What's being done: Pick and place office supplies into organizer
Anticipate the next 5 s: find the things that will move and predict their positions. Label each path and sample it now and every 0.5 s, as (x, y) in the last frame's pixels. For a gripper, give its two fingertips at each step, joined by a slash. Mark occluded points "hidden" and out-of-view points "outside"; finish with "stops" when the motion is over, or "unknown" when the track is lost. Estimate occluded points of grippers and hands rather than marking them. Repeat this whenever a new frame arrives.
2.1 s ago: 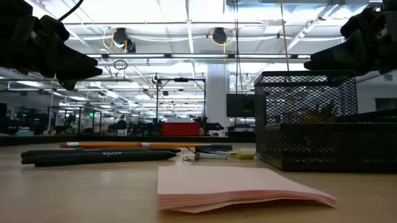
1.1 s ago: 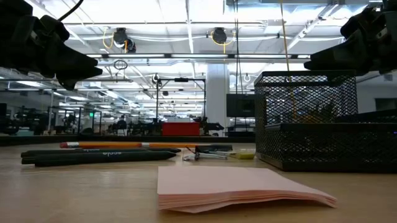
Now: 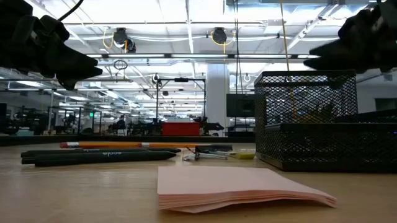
robot's right gripper: (309, 58)/(304, 66) (308, 19)/(303, 30) (300, 38)/(295, 48) (268, 27)/(264, 34) (218, 44)/(215, 50) (193, 83)/(191, 84) (171, 109)/(166, 106) (168, 123)/(163, 119) (170, 145)/(166, 139) (170, 146)/(168, 143) (169, 145)/(168, 145)

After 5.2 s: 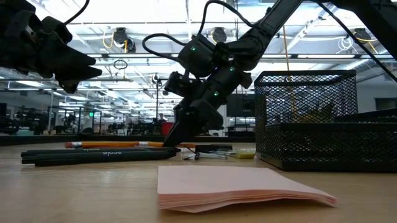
orange pencil: (183, 146) (173, 121) (162, 96) (198, 58) (245, 17) (274, 10) (281, 21) (282, 40) (285, 68) (288, 95) (288, 95)
robot's right gripper: (167, 144)/(167, 143) (157, 129)/(157, 129) (143, 92)/(143, 93) (136, 11)/(136, 13) outside outside outside outside outside (243, 14)/(242, 16) outside

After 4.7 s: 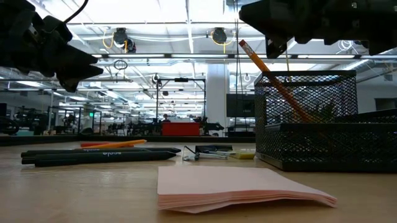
robot's left gripper: (104, 72)/(98, 62) (105, 65)/(99, 54) (105, 66)/(100, 55) (105, 66)/(100, 55) (105, 66)/(100, 55) (102, 90)/(101, 77) (107, 104)/(109, 92) (129, 104)/(135, 90) (125, 108)/(136, 91) (93, 127)/(108, 117) (89, 135)/(104, 129)
robot's right gripper: (242, 11)/(241, 13) outside (258, 9)/(257, 11) (252, 29)/(251, 30) stops

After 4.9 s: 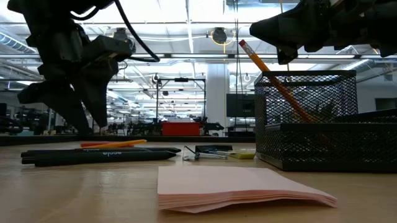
orange pencil: (108, 146) (108, 146) (108, 146) (106, 146) (105, 146) (105, 146) (105, 146) (105, 146) (103, 146) stops
robot's left gripper: (89, 135)/(105, 128) (93, 138)/(107, 134) (78, 143)/(91, 140) (74, 147)/(90, 143) (68, 147)/(88, 140) (72, 152)/(92, 147) (85, 155)/(106, 149) (78, 158)/(102, 154) (76, 158)/(87, 157) (83, 158)/(85, 158) (93, 158)/(94, 157)

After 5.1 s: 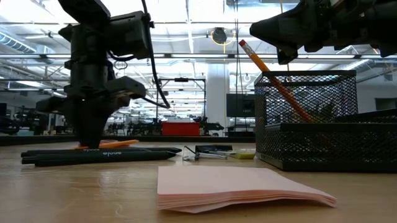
orange pencil: (101, 146) (134, 119) (186, 65) (220, 29) (229, 6) (217, 0) (235, 0) (254, 0) (266, 0) (282, 26) (272, 87)
robot's left gripper: (96, 156)/(97, 156) (134, 123)/(135, 122) (189, 76)/(190, 75) (227, 26)/(227, 24) (234, 6)/(233, 4) outside outside outside outside (284, 23)/(280, 23) (289, 35)/(286, 34)

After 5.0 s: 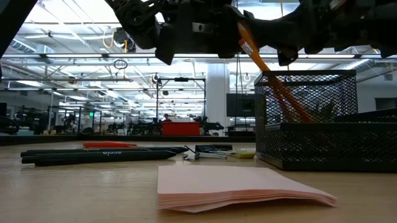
robot's left gripper: (289, 35)/(286, 34) (280, 28)/(275, 25) (232, 49)/(231, 46) (187, 96)/(189, 92) (149, 131)/(152, 130) (149, 131)/(151, 130) (183, 104)/(185, 102) (199, 78)/(201, 75) (201, 70)/(202, 65) (200, 68)/(202, 64) (196, 44)/(197, 38)
robot's right gripper: (252, 30)/(251, 31) (253, 40)/(252, 41) (252, 22)/(251, 23) (252, 26)/(251, 27) (252, 27)/(251, 28) (252, 27)/(251, 28) (252, 27)/(251, 28) (250, 27)/(249, 28) (265, 56)/(264, 57) (275, 67)/(274, 68) (275, 67)/(275, 68)

